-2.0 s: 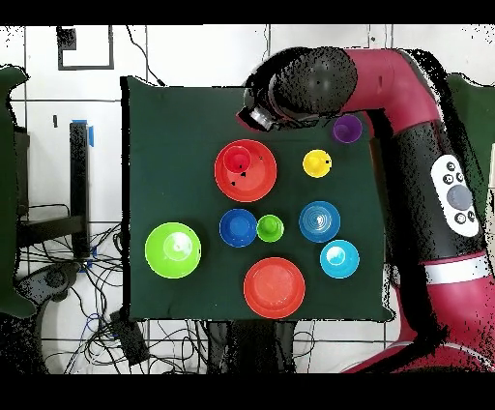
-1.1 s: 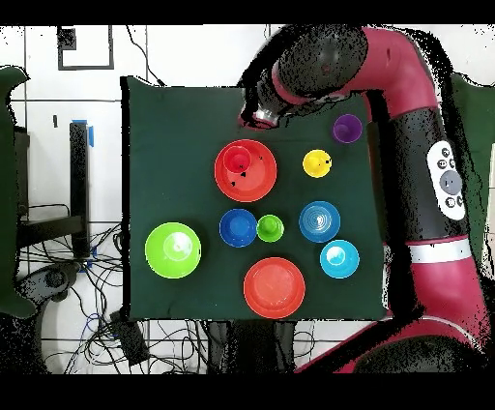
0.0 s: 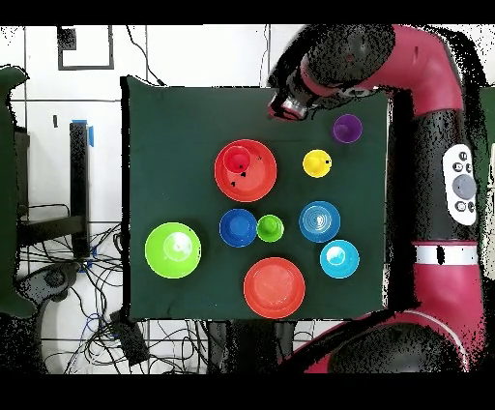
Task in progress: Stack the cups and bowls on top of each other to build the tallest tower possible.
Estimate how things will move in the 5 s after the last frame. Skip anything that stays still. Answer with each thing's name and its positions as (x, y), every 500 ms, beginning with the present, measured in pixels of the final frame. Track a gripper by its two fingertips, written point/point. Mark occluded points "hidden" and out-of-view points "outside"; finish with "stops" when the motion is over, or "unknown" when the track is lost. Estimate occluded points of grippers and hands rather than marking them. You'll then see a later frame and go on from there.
gripper: (276, 114)/(283, 97) (296, 112)/(304, 96) (309, 113)/(320, 99) (331, 118)/(344, 107) (340, 119)/(356, 109) (335, 128)/(350, 117) (325, 142)/(340, 132) (311, 148)/(326, 138) (308, 145)/(323, 136) (302, 151)/(316, 143) (296, 154)/(310, 146)

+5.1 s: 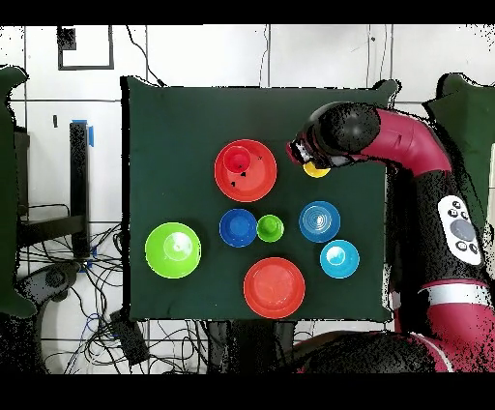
gripper: (296, 153)/(310, 145) (301, 144)/(315, 136) (304, 139)/(317, 132) (303, 137)/(317, 129) (305, 133)/(319, 125) (303, 136)/(317, 128) (300, 140)/(313, 133) (298, 142)/(312, 134) (290, 148)/(303, 140) (282, 155)/(294, 147) (282, 154)/(295, 146)

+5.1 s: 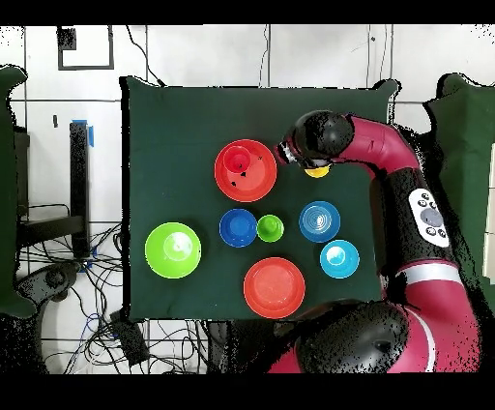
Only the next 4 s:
gripper: (283, 153)/(295, 146) (292, 146)/(306, 138) (303, 145)/(316, 137) (311, 151)/(325, 143) (311, 163)/(324, 156) (308, 167)/(322, 160) stops

